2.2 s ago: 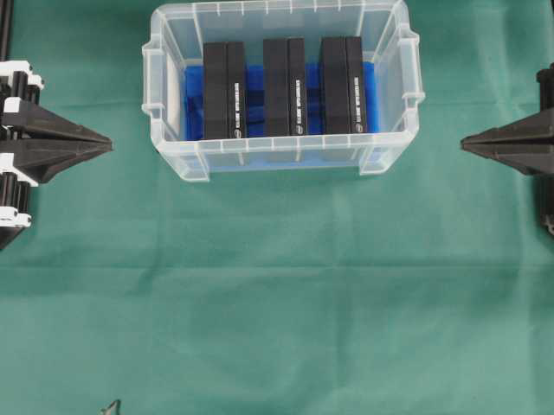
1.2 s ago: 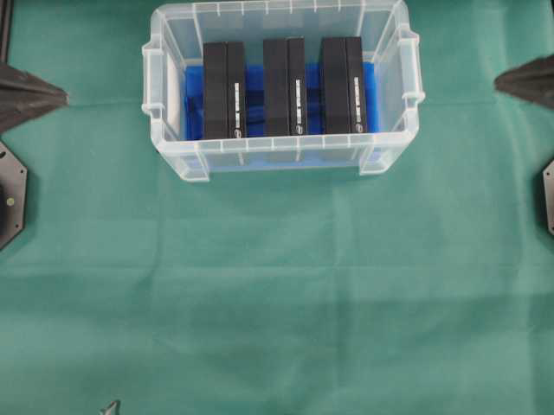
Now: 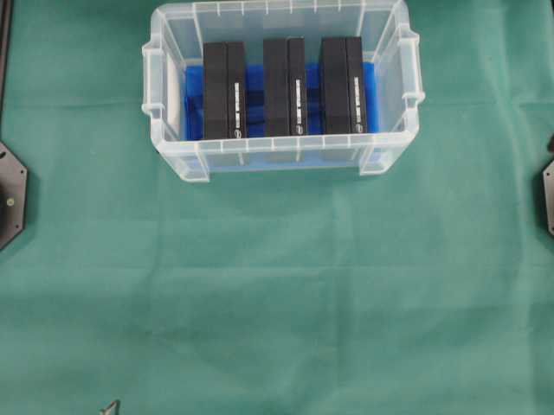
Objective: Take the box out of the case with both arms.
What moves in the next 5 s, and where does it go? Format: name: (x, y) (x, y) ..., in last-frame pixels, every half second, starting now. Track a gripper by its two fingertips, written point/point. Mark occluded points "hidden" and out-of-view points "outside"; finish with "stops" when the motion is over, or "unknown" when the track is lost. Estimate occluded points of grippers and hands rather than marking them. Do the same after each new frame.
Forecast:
robot's left gripper: outside outside outside outside (10, 45)/(16, 46) (16, 41)/(22, 42) outside/(50, 56) outside/(54, 54) outside/(63, 50) (54, 44)/(126, 47) (138, 30)/(208, 35)
robot's right gripper: outside outside outside outside outside (545, 29)/(547, 28) (507, 28)/outside (502, 22)/outside (499, 21)/outside (427, 29)/(499, 24) (351, 38)/(421, 29)

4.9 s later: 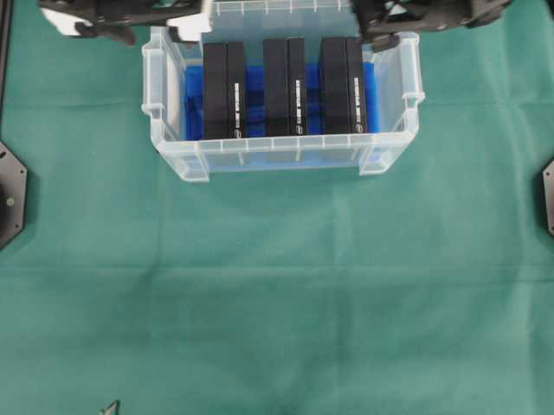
robot's left gripper: (125, 33)/(196, 38) (180, 31)/(250, 39) (191, 29)/(260, 37) (191, 30)/(260, 39) (190, 32)/(259, 41) (189, 32)/(258, 42) (189, 33)/(257, 42) (185, 37)/(253, 47) (189, 59)/(252, 66) (189, 72)/(250, 77) (190, 82)/(249, 86)
robot's right gripper: (366, 33)/(436, 25) (329, 38)/(398, 29) (321, 40)/(389, 31) (319, 40)/(387, 32) (319, 41)/(387, 32) (320, 41)/(388, 32) (320, 41)/(388, 32) (319, 41)/(386, 34) (318, 54)/(382, 49) (318, 67)/(379, 61) (317, 79)/(377, 72)

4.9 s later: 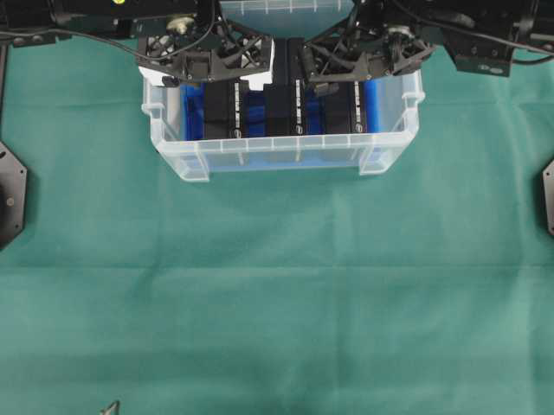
black camera box: (225, 99) (226, 99) (228, 99) (225, 99) (222, 98) (221, 98) (225, 89) (223, 72) (219, 52) (209, 44) (209, 45)
black camera box: (343, 95) (340, 95) (338, 95) (339, 95) (347, 94) (348, 94) (353, 74) (361, 50) (375, 25) stops
robot's left gripper: (190, 80)/(249, 84) (188, 86)/(246, 90) (186, 89)/(245, 93) (185, 92)/(241, 97) (190, 94)/(233, 99) (194, 91)/(238, 95) (202, 74)/(249, 78) (189, 39)/(242, 43) (177, 8)/(235, 11) outside/(229, 1) outside/(230, 3)
robot's right gripper: (319, 77)/(378, 70) (314, 82)/(374, 75) (315, 88)/(375, 82) (319, 92)/(378, 86) (332, 90)/(373, 90) (331, 88)/(372, 88) (337, 45)/(382, 47) (342, 5)/(392, 8) outside stops

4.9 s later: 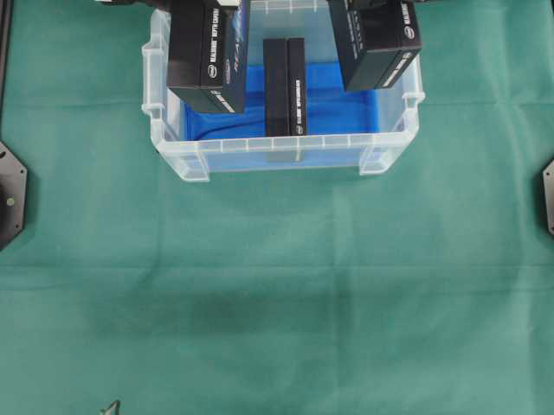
black camera box: (209, 45) (209, 45) (209, 44) (209, 44) (210, 48) (217, 78) (224, 127) (208, 208) (186, 274) stops
black camera box: (373, 26) (373, 27) (372, 28) (372, 30) (374, 40) (376, 72) (376, 111) (385, 185) (385, 235) stops
robot's left gripper: outside/(230, 3) outside/(230, 3) outside/(230, 2) outside/(230, 2) (170, 0)/(230, 4) (178, 33)/(239, 39) (183, 98)/(245, 107) (167, 192)/(229, 206) (143, 254)/(206, 270) stops
robot's right gripper: outside outside outside outside outside (350, 29)/(407, 28) (353, 95)/(412, 93) (363, 174)/(423, 170) (368, 224)/(427, 218) stops

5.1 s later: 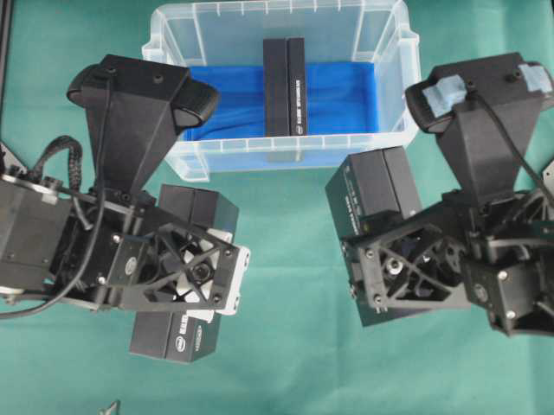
black camera box: (184, 273) (180, 271) (182, 255) (199, 263) (213, 277) (210, 296) stops
black camera box: (384, 236) (383, 236) (388, 240) (378, 254) (362, 265) (355, 271) (352, 277) stops
robot's left gripper: (140, 252)/(204, 268) (135, 251)/(199, 267) (139, 235)/(201, 249) (165, 250)/(218, 258) (182, 267)/(229, 275) (180, 290)/(224, 297) (172, 290)/(233, 298) (172, 283)/(236, 289) (157, 248)/(231, 262) (149, 236)/(226, 252) (141, 235)/(218, 251)
robot's right gripper: (366, 226)/(425, 220) (365, 226)/(425, 220) (369, 229)/(427, 223) (360, 251)/(410, 248) (345, 257)/(390, 255) (340, 262)/(382, 260) (334, 263)/(393, 259) (332, 260)/(392, 256) (329, 237)/(399, 225) (340, 223)/(415, 210) (347, 223)/(422, 210)

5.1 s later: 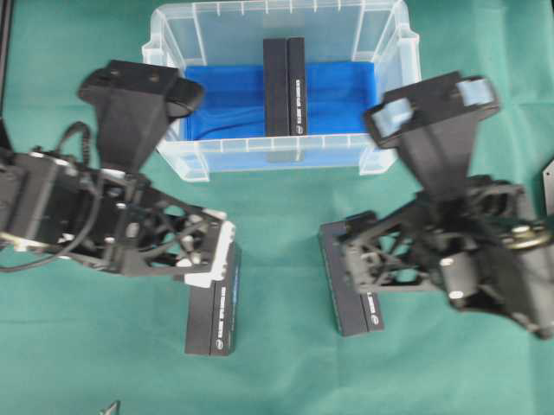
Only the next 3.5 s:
robot's left gripper: (128, 233)/(206, 250) (18, 234)/(99, 241) outside/(70, 233) outside/(78, 210) (10, 131)/(88, 136) (7, 75)/(84, 80) (9, 74)/(85, 79) (13, 74)/(89, 78)
robot's right gripper: (360, 221)/(436, 207) (451, 196)/(529, 186) (485, 181)/outside (488, 165)/outside (493, 96)/outside (488, 31)/outside (483, 33)/outside (482, 35)/outside

